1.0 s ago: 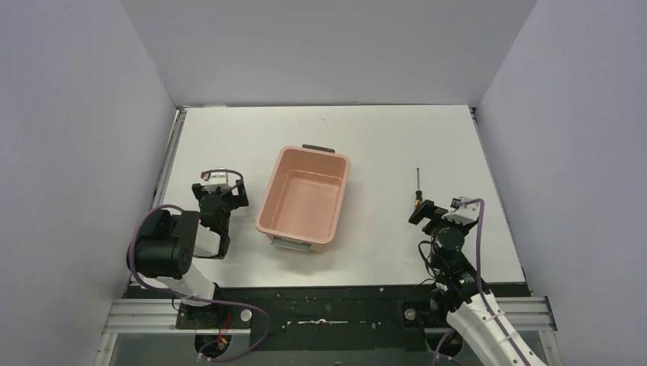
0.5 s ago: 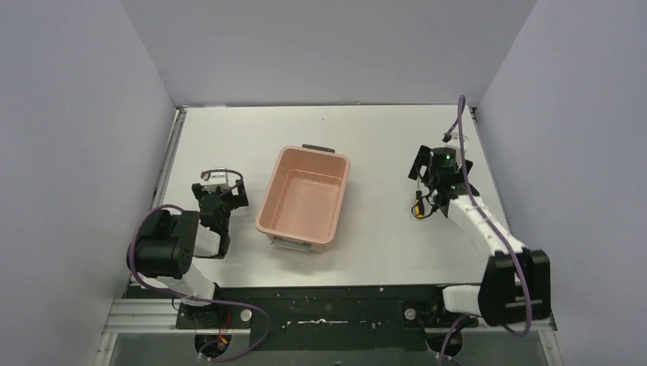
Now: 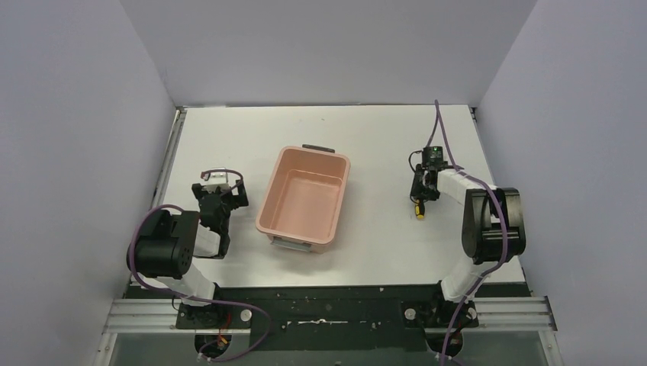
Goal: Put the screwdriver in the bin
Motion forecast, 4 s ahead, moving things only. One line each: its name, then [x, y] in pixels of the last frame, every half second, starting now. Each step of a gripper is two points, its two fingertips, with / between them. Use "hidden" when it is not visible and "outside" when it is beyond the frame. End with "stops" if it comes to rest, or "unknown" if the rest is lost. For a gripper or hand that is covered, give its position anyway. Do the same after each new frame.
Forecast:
black and yellow screwdriver: [419, 194] [431, 160] [359, 156] [307, 193] [313, 212] stops
right gripper: [416, 199]/[424, 200] [427, 164]/[436, 165] [355, 159]/[364, 159] [304, 199]/[313, 197] [300, 214]/[323, 210] [309, 194]/[350, 192] [361, 187]/[405, 192] [397, 214]/[448, 219] [398, 220]/[448, 226]

